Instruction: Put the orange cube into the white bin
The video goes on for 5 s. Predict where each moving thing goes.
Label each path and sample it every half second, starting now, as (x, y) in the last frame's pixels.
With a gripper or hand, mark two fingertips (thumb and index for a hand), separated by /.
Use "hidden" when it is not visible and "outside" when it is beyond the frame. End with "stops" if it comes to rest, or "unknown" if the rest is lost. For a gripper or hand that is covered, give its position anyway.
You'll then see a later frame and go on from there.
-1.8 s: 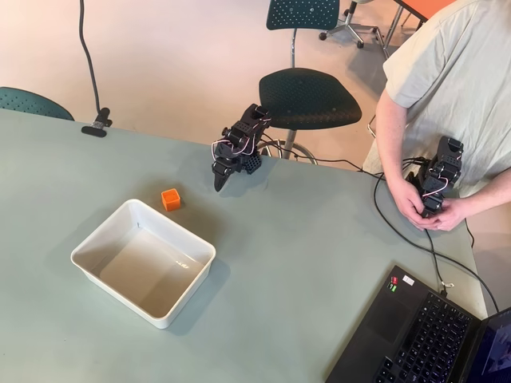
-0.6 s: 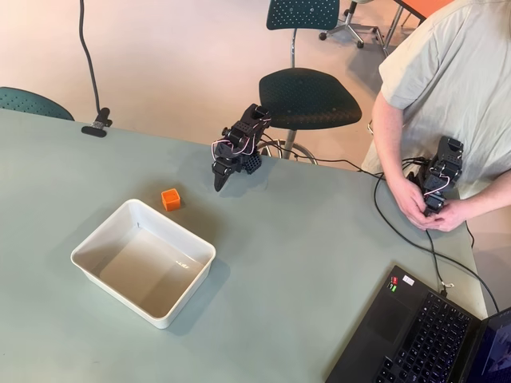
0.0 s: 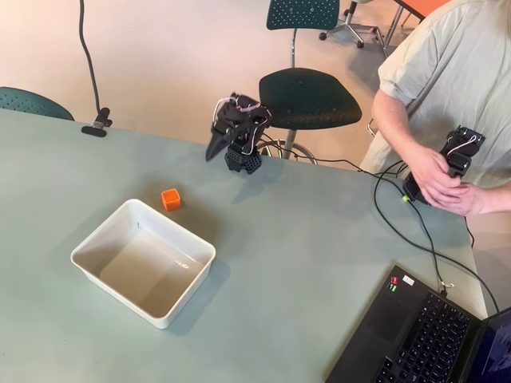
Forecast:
orange cube: (171, 199) (171, 199) (171, 199) (170, 199) (169, 199) (168, 200) (167, 200) (167, 200) (169, 201) (166, 199) (153, 189)
black robot gripper: (206, 160)/(208, 161) (183, 167)/(186, 168) (167, 178)/(181, 176) (157, 191)/(186, 184) (153, 197)/(184, 188) (150, 202)/(181, 192) (148, 204)/(179, 195) (149, 206)/(177, 197) (159, 205)/(177, 198) (158, 203)/(175, 196) (143, 192)/(162, 187)
human hand on the left: (458, 181)/(461, 199) (418, 192)/(430, 207) (401, 202)/(414, 215) (388, 213)/(398, 228) (378, 220)/(388, 234) (372, 225)/(382, 238) (369, 226)/(379, 239) (368, 227)/(377, 240) (369, 227)/(379, 240) (369, 224)/(379, 237) (364, 209)/(375, 223)
human hand on the right: (456, 187)/(438, 203) (437, 191)/(420, 209) (429, 197)/(410, 214) (420, 203)/(403, 220) (411, 209)/(394, 226) (404, 214)/(387, 231) (402, 216)/(384, 233) (400, 217)/(383, 234) (401, 217)/(384, 234) (399, 215)/(383, 232) (392, 206)/(376, 222)

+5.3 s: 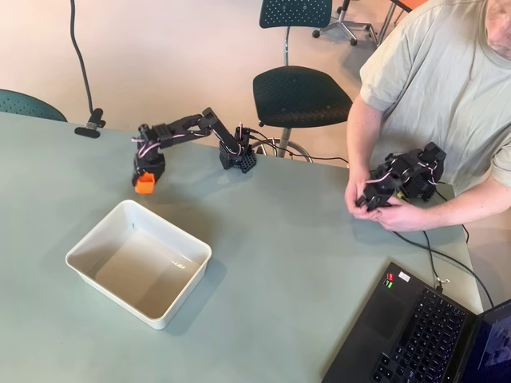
orange cube: (145, 184) (129, 176) (129, 207) (129, 237) (129, 260) (130, 256) stops
black robot gripper: (135, 186)/(154, 182) (116, 177)/(140, 176) (119, 195)/(142, 195) (123, 213)/(145, 215) (132, 215)/(152, 218) (167, 150)/(177, 160) (190, 126)/(199, 137) (191, 167)/(203, 172) (193, 190)/(204, 194) (201, 191)/(208, 193) (208, 191)/(212, 192)
human hand on the left: (362, 200)/(373, 215) (390, 199)/(403, 214) (398, 212)/(413, 231) (406, 225)/(422, 248) (422, 223)/(439, 248) (472, 167)/(484, 180) (469, 156)/(479, 168) (431, 188)/(447, 206) (420, 205)/(434, 221) stops
human hand on the right: (387, 200)/(371, 216) (405, 207)/(386, 224) (413, 220)/(397, 238) (421, 233)/(408, 252) (430, 233)/(419, 252) (444, 181)/(431, 194) (452, 172)/(437, 180) (442, 196)/(423, 213) (436, 204)/(423, 223) stops

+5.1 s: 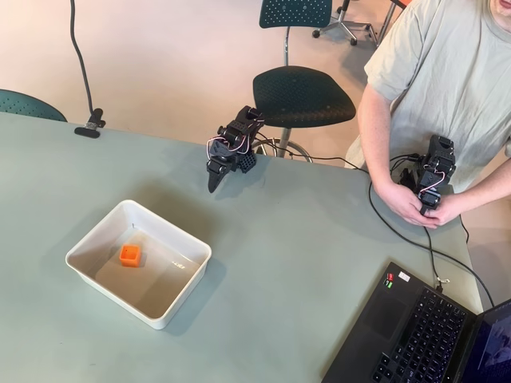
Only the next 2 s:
human hand on the left: (422, 207)/(437, 223) (415, 200)/(427, 216) (374, 160)/(380, 173) (377, 160)/(378, 172) (381, 160)/(376, 171)
human hand on the right: (437, 203)/(424, 221) (440, 201)/(425, 221) (442, 199)/(421, 223) (448, 198)/(437, 215) (454, 197)/(453, 207)

